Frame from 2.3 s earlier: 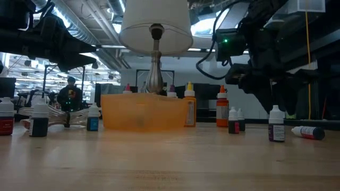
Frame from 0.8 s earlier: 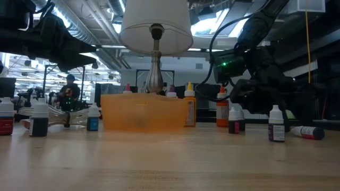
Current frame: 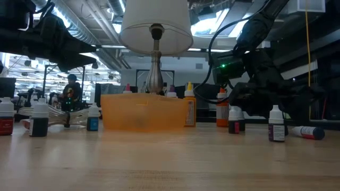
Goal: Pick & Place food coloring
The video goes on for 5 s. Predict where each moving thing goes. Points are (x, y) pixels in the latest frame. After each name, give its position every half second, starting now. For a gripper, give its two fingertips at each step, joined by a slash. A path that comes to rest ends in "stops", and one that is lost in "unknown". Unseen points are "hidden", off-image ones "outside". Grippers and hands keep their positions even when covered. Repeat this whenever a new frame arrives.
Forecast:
small red-label dropper bottle: (309, 133) (310, 132) (301, 124) (264, 101) (211, 79) (162, 67) (149, 69) (146, 89) (143, 106) (142, 111) (136, 117)
robot's right gripper: (285, 136)/(306, 136) (295, 134)/(304, 135) (291, 121)/(296, 121) (256, 99)/(258, 100) (199, 72)/(201, 74) (158, 57)/(160, 58) (144, 57)/(147, 59) (150, 77)/(152, 78) (150, 95)/(152, 95) (147, 99)/(149, 99) (141, 109)/(143, 109)

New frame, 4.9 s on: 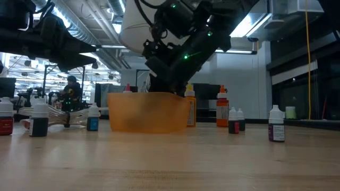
small red-label dropper bottle: (137, 117) (134, 118) (131, 123) stops
small dark dropper bottle: (240, 120) (240, 120) (240, 120) (240, 120) (240, 120) (240, 120) (240, 120) (233, 111) (222, 94) (211, 77) (178, 77)
robot's right gripper: (142, 109)/(144, 108) (139, 108)/(142, 108) (140, 103)/(144, 103) (160, 78)/(165, 80) (201, 84)/(217, 88) (226, 108)/(245, 109) (227, 116)/(245, 118) (232, 117)/(240, 118) (227, 104)/(231, 105) (209, 73)/(211, 74) (167, 63)/(169, 65)

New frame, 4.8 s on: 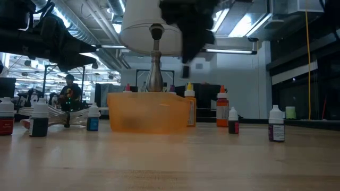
small dark dropper bottle: (186, 67) (165, 91) (156, 108) (155, 117) (156, 119) stops
robot's right gripper: (184, 61)/(185, 63) (162, 85)/(164, 86) (152, 100)/(154, 100) (153, 111)/(155, 110) (153, 112)/(158, 111) (151, 94)/(157, 94) (178, 77)/(182, 79) (211, 75)/(210, 77) (223, 90)/(216, 90) (242, 110)/(233, 109) (233, 117)/(225, 115)

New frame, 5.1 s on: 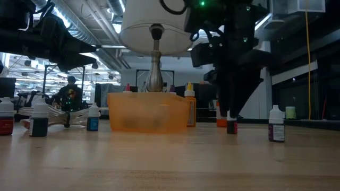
small red-label dropper bottle: (131, 123) (131, 123) (131, 123) (131, 123) (131, 123) (131, 123) (131, 123) (132, 123) (135, 123) (137, 123) (138, 123)
small pink-label dropper bottle: (232, 121) (232, 121) (232, 121) (217, 104) (198, 83) (182, 71) (175, 97) (173, 111) (172, 116) (172, 122) (172, 123)
robot's right gripper: (232, 118)/(223, 116) (239, 125)/(231, 123) (237, 125)/(230, 123) (236, 114)/(232, 113) (215, 74)/(213, 76) (182, 71)/(181, 73) (170, 91)/(170, 92) (172, 116)/(172, 115) (177, 118)/(177, 118) (182, 100)/(183, 100) (176, 64)/(185, 69)

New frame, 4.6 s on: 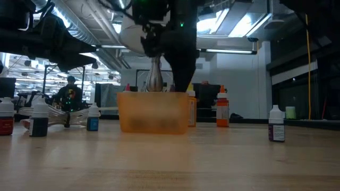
purple dropper bottle with white cap: (276, 125) (276, 125) (276, 125) (276, 125) (276, 125) (276, 125) (266, 101) (226, 69) (187, 71) (174, 99) (169, 115)
robot's right gripper: (180, 93)/(182, 94) (175, 59)/(187, 66) (206, 59)/(223, 71) (254, 101)/(269, 107) (263, 122)/(278, 126) (269, 124)/(277, 126) (272, 112)/(274, 114) (228, 58)/(230, 61) (178, 62)/(180, 65) (172, 95)/(175, 96) (171, 115)/(173, 115)

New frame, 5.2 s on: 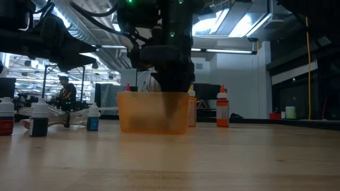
tall orange squeeze bottle: (223, 107) (223, 107) (223, 107) (223, 107) (223, 107) (223, 107) (223, 106) (226, 103) (225, 95) (210, 72) (194, 75)
robot's right gripper: (171, 115)/(173, 115) (173, 110)/(178, 109) (174, 76)/(179, 79) (176, 42)/(183, 48) (210, 60)/(219, 61) (214, 84)/(224, 84) (215, 100)/(226, 100) (218, 100)/(224, 100) (222, 86)/(226, 86) (206, 60)/(210, 62) (177, 63)/(181, 64)

